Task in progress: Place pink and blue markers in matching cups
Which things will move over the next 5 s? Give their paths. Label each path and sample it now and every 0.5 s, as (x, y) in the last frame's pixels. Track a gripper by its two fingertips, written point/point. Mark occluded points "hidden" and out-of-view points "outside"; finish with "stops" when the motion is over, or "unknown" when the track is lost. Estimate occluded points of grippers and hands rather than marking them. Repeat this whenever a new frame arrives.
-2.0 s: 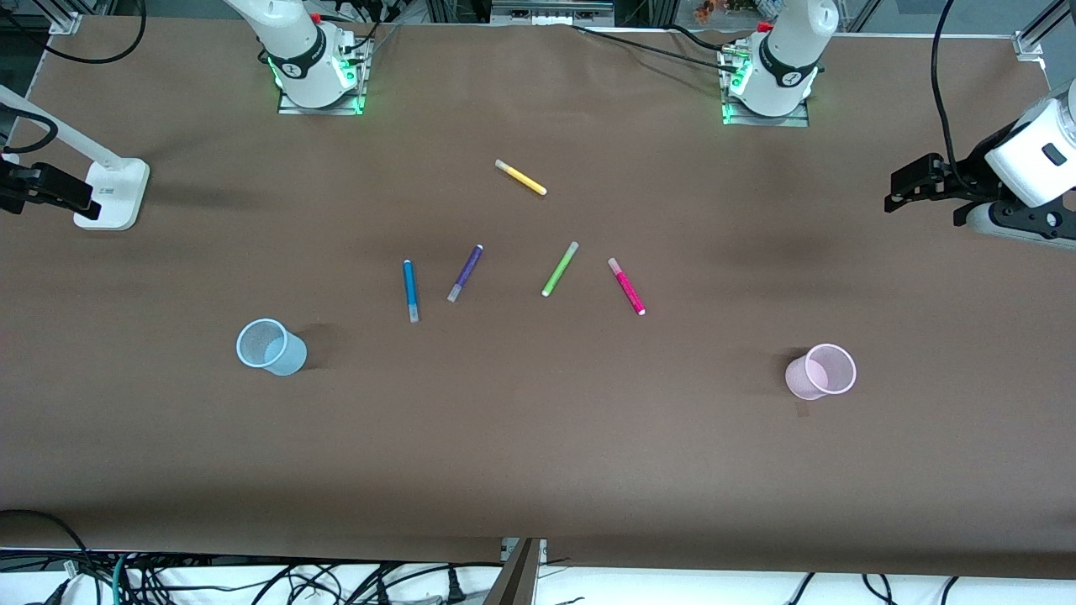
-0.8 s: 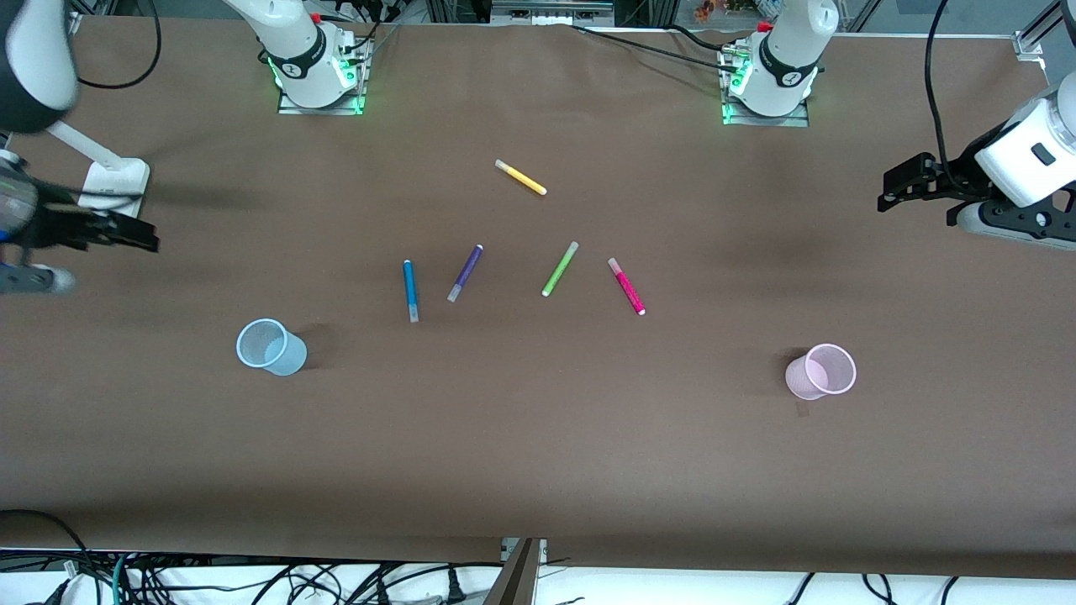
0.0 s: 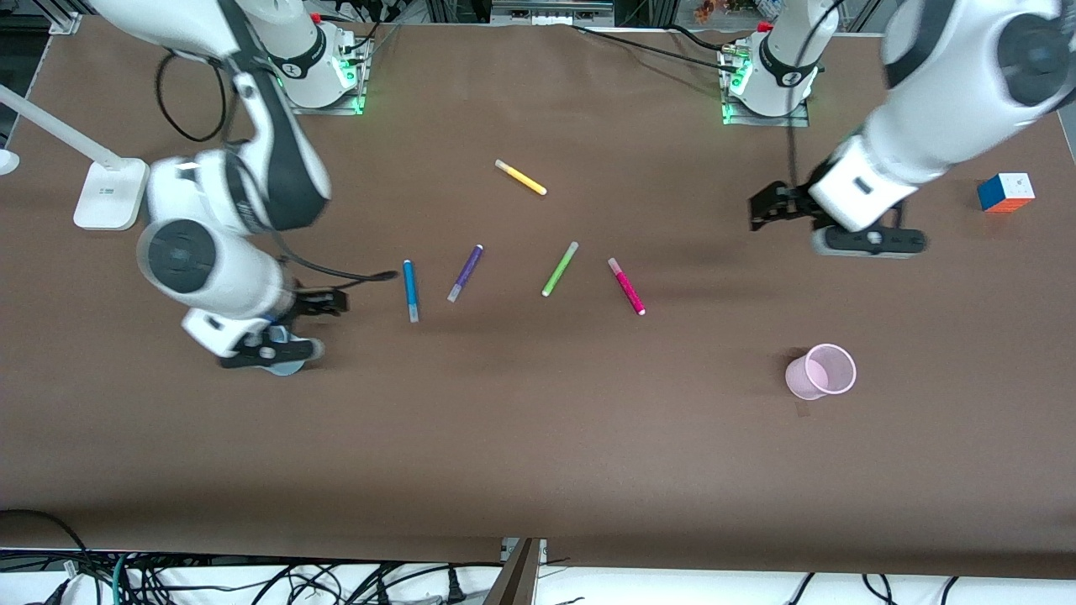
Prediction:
blue marker: (410, 291) (410, 291) (410, 291) (410, 291) (410, 291) (385, 296) (307, 316) (249, 339) (252, 350) (263, 350) (267, 350)
pink marker: (627, 286) (627, 286) (627, 286) (627, 286) (627, 286) (627, 287) (633, 295) (659, 306) (745, 329) (811, 343) (817, 352)
robot's left gripper: (755, 225)/(812, 228) (665, 253)/(713, 247) (633, 275)/(677, 267) (608, 278)/(647, 267) (604, 272)/(632, 263) (607, 270)/(618, 266) (611, 273)/(618, 270) (638, 284)/(645, 280) (714, 314)/(719, 306) (787, 337)/(789, 327) (823, 360)/(822, 350)
robot's right gripper: (277, 317)/(332, 311) (358, 335)/(405, 327) (381, 323)/(425, 314) (392, 315)/(434, 304) (407, 312)/(422, 309) (396, 329)/(403, 327) (309, 339)/(318, 334) (259, 355)/(265, 347) (256, 364)/(260, 355) (277, 355)/(280, 346) (265, 361)/(273, 336)

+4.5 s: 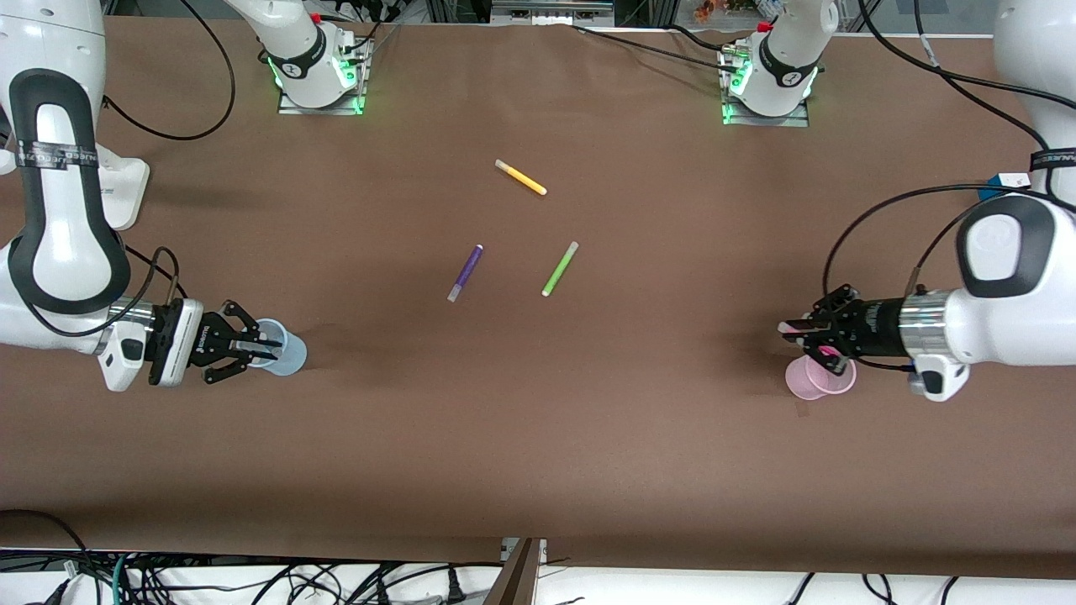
pink marker: (810, 343) (817, 352) (824, 361) (822, 360) (819, 358) (809, 373) stops
robot's left gripper: (784, 336)/(787, 326) (821, 359)/(820, 349) (824, 363)/(822, 353) (809, 365)/(808, 355) (808, 362)/(806, 353) (817, 378)/(810, 344) (848, 389)/(834, 335) (884, 332)/(897, 287) (869, 276)/(920, 257) (856, 252)/(919, 257) (877, 222)/(946, 238)
robot's right gripper: (277, 356)/(280, 347) (266, 360)/(273, 337) (227, 376)/(252, 334) (173, 342)/(212, 325) (133, 294)/(184, 294) (88, 238)/(148, 241) (57, 183)/(121, 187) (46, 181)/(111, 186) stops

